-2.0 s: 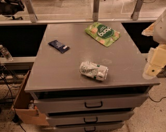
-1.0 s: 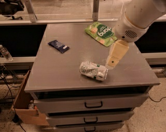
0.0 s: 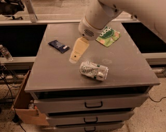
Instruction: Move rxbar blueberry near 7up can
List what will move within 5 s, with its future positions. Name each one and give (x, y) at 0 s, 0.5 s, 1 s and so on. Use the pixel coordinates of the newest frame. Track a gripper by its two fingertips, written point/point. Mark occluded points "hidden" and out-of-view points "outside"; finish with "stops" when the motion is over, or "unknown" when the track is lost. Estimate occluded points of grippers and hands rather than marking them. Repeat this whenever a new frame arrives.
dark blue RXBAR snack bar: (59, 47) (59, 47) (59, 47) (59, 47) (59, 47) (59, 47) (59, 47) (59, 47) (59, 47) (64, 41) (70, 35)
robot gripper: (72, 62)/(81, 28) (65, 61)/(74, 29) (58, 60)/(68, 30) (53, 58)/(62, 31) (47, 56)/(57, 32) (45, 54)/(55, 35) (46, 52)/(54, 37) (49, 49)/(53, 42) (50, 47)/(52, 44) (55, 42)/(57, 38) (59, 37)/(61, 33)

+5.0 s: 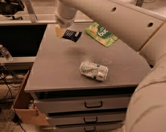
dark blue RXBAR snack bar: (70, 35) (77, 38) (83, 42) (85, 46) (86, 50) (88, 54) (89, 55) stops
robot gripper: (59, 37)/(61, 33) (66, 38)/(68, 34) (72, 40)/(74, 37) (74, 44)/(76, 41) (76, 47)/(79, 44) (78, 50)/(80, 47) (79, 52)/(81, 49) (79, 53)/(82, 50) (79, 53)/(82, 49) (74, 53)/(85, 39) (75, 49)/(88, 30)

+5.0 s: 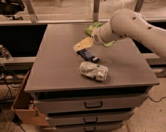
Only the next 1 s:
robot gripper: (75, 49)/(88, 30) (90, 41)/(103, 24) (105, 32)/(119, 17)

